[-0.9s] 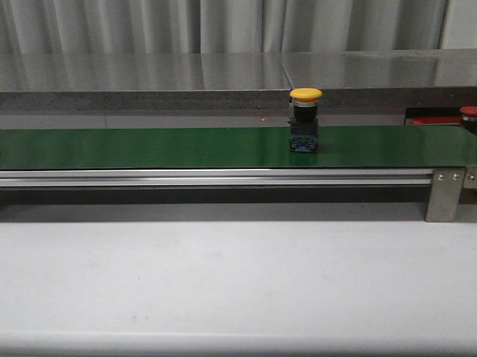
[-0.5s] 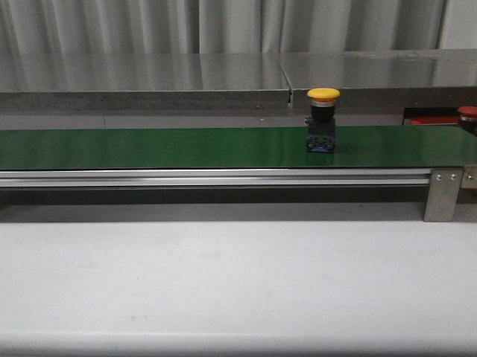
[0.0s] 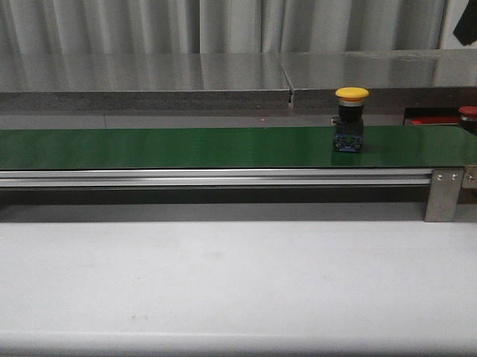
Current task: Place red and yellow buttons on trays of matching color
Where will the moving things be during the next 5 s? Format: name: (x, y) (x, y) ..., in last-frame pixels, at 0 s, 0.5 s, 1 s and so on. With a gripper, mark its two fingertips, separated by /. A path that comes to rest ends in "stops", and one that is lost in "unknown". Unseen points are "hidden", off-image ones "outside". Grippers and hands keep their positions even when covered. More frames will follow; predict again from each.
yellow push button: (350, 120) (376, 120) (399, 119) (422, 119) hidden hidden hidden hidden hidden hidden hidden
robot's right gripper: (464, 32)/outside (435, 86)/(468, 87) (414, 103)/(447, 103) (400, 110)/(423, 109) (464, 73)/outside outside outside outside outside outside outside

